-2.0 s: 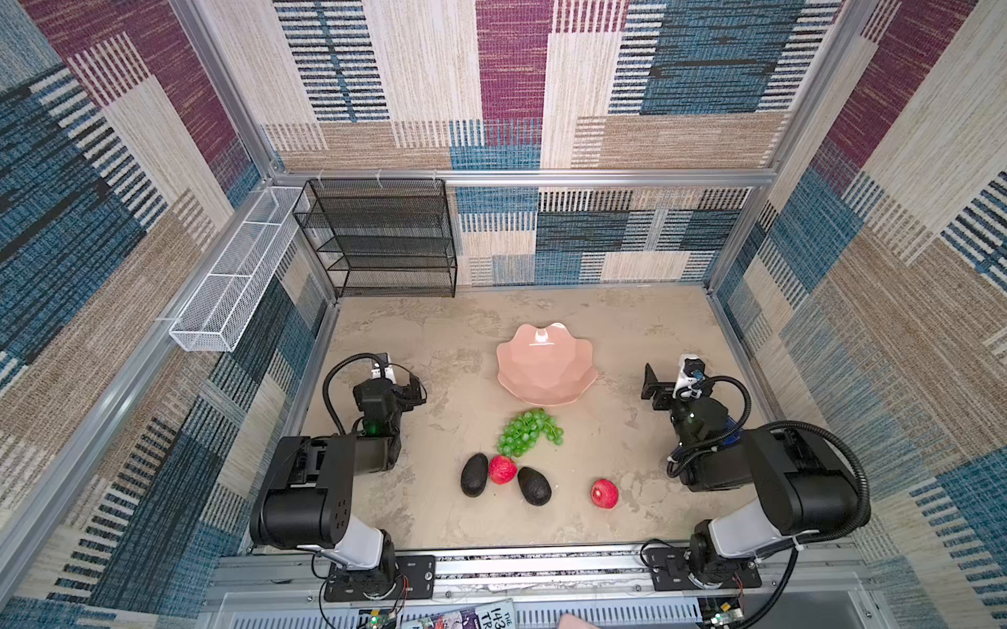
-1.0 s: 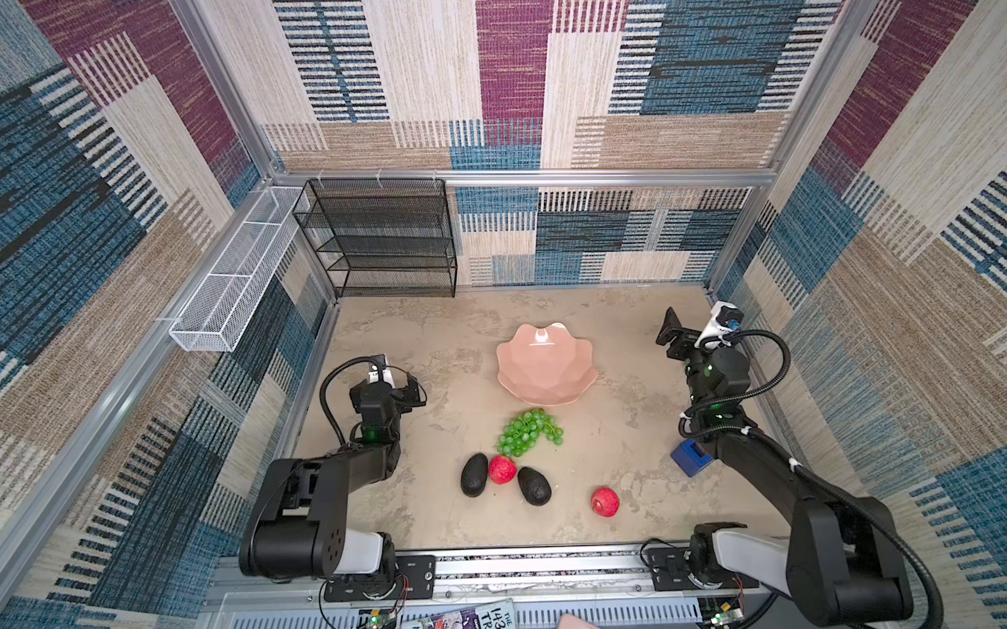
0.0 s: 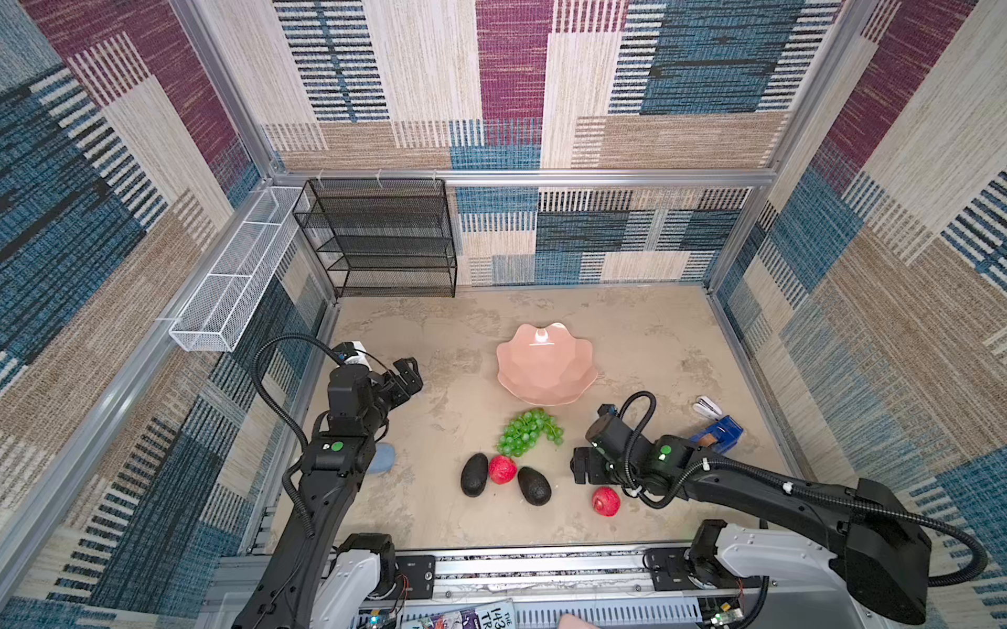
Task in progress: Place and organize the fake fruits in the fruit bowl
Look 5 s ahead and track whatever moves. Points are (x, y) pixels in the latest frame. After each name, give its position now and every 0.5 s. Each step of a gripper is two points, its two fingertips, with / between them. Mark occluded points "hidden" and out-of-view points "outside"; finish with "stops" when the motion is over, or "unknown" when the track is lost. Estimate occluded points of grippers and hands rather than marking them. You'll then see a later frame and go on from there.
red apple: (604, 502) hidden hidden hidden hidden hidden hidden (537, 365) stops
dark avocado: (474, 473) (474, 473) (474, 473) (474, 473) (474, 473) (474, 473) (474, 473) (474, 473) (467, 476) (472, 439) (510, 374)
robot's left gripper: (379, 381)/(414, 361) (382, 385)/(417, 365) (383, 387)/(417, 367) (385, 390)/(419, 370) (395, 404)/(428, 384) (402, 426)/(433, 408) (422, 443)/(452, 428) (443, 460)/(477, 453) (453, 472)/(480, 469) (464, 433)/(485, 432) (511, 360)/(531, 362)
robot's right gripper: (571, 466)/(611, 466) (581, 505)/(621, 507) (585, 497)/(611, 500) (574, 404)/(596, 407) (536, 352)/(555, 349) (531, 369)/(550, 364) (527, 348)/(558, 343) (549, 343)/(586, 340) (554, 344)/(592, 342) (556, 343)/(594, 341) (570, 362)/(608, 363)

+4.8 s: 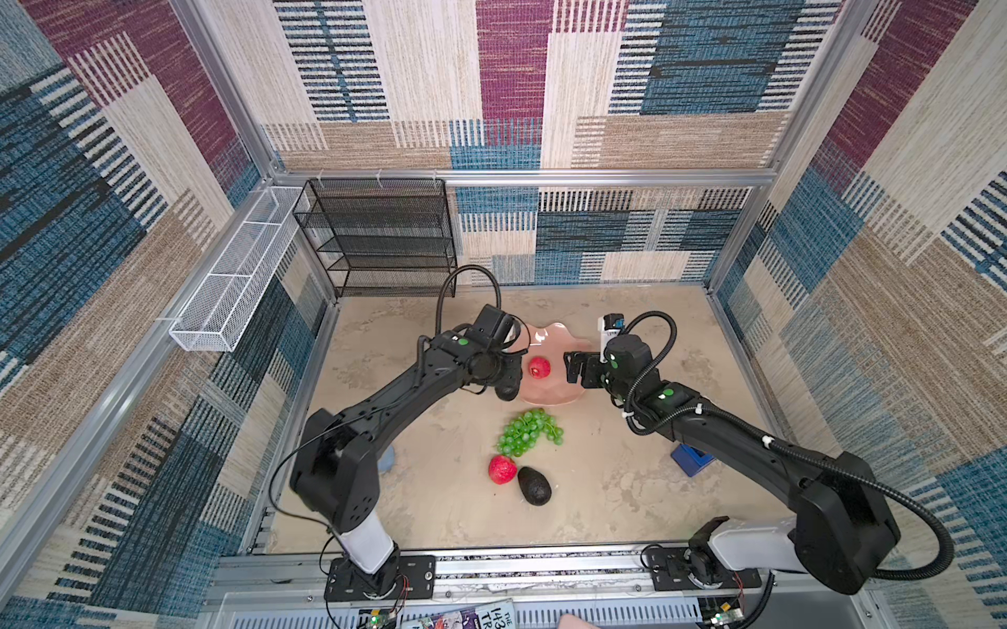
dark avocado: (508, 379) (514, 365) (524, 368) stops
dark avocado: (533, 486) (533, 486) (533, 486) (533, 486) (533, 486) (564, 441) (588, 391) (578, 362) (567, 364) (560, 368) (555, 370)
robot's left gripper: (500, 374)/(520, 376) (510, 361)/(528, 362) (512, 368)/(538, 369) (510, 340)/(539, 339) (432, 362)/(470, 357) (402, 391)/(440, 379) (399, 396)/(438, 384) (417, 418)/(453, 408) (451, 440)/(483, 433) (468, 456)/(501, 453) (480, 471)/(511, 472)
robot's right gripper: (565, 355)/(603, 355) (577, 363)/(616, 364) (576, 372)/(615, 371) (542, 438)/(570, 420) (525, 495)/(551, 471) (527, 490)/(546, 478) (578, 391)/(601, 391) (562, 354)/(583, 353) (560, 368)/(583, 367) (555, 337)/(591, 337) (566, 344)/(604, 343)

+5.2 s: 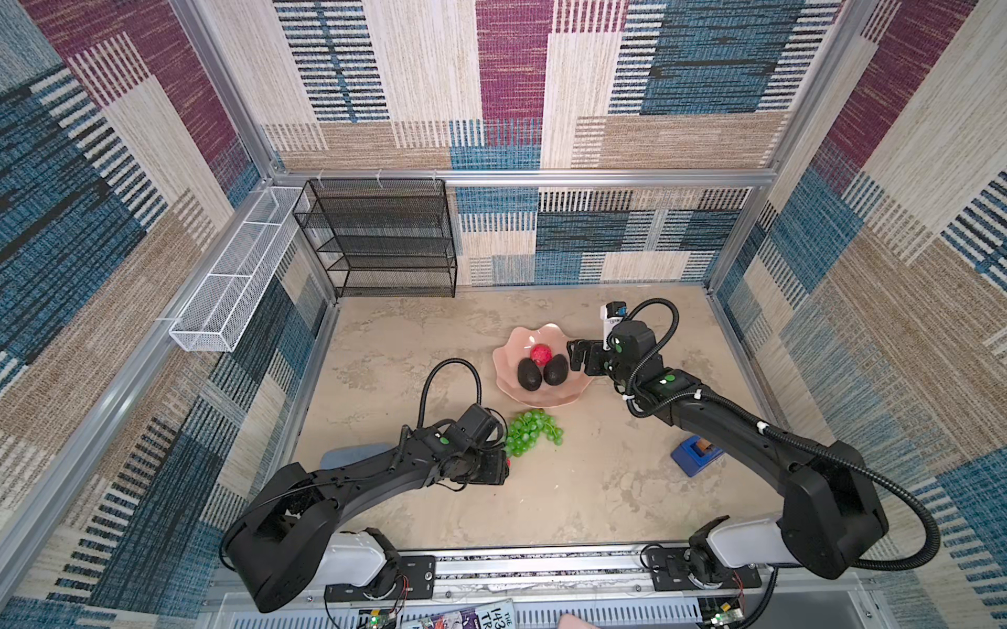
red apple: (497, 469) (493, 436) (538, 385) hidden hidden (548, 388) stops
robot's left gripper: (484, 472)/(507, 473) (481, 443)/(501, 445) (527, 390)/(547, 396) (541, 382)/(559, 389) (533, 380)/(560, 389) (491, 352)/(524, 359) (402, 384)/(443, 375) (393, 396)/(435, 385) (390, 398)/(432, 387) stops
robot's right gripper: (568, 344)/(605, 344) (569, 348)/(607, 348) (585, 358)/(623, 359) (594, 365)/(632, 366) (594, 365)/(633, 367) (568, 397)/(604, 394) (522, 430)/(559, 426) (504, 422)/(542, 417) (508, 426)/(527, 422) (529, 430)/(543, 428) (521, 434)/(560, 432)

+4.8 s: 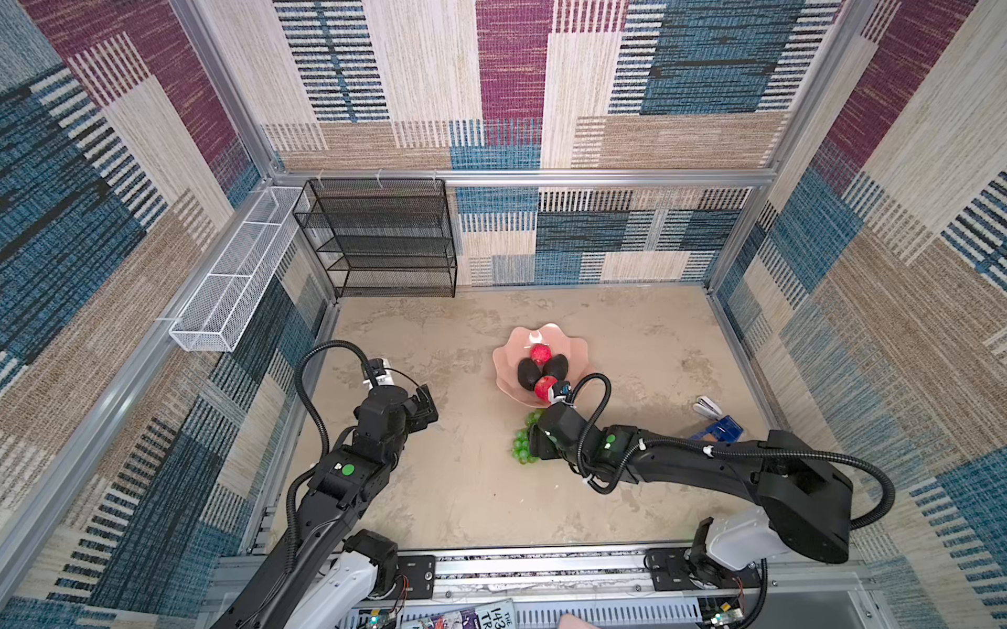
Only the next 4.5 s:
bunch of green grapes: (537, 436) (537, 438) (541, 441) (583, 411) (587, 367) (574, 364) stops
robot's left gripper: (383, 400)/(426, 387) (383, 400)/(425, 387) (381, 401)/(423, 388) (380, 402)/(422, 389) (380, 402)/(422, 389) (380, 404)/(423, 390) (363, 402)/(407, 391) (367, 388)/(408, 381) (369, 378)/(409, 372) (369, 380)/(409, 374)
robot's right gripper: (528, 433)/(559, 431) (508, 430)/(546, 430) (524, 431)/(545, 432) (578, 411)/(594, 414) (578, 349)/(595, 349) (556, 360)/(577, 355) (572, 338)/(612, 333) (657, 364)/(701, 372) (649, 371)/(691, 373) (647, 367)/(689, 368)

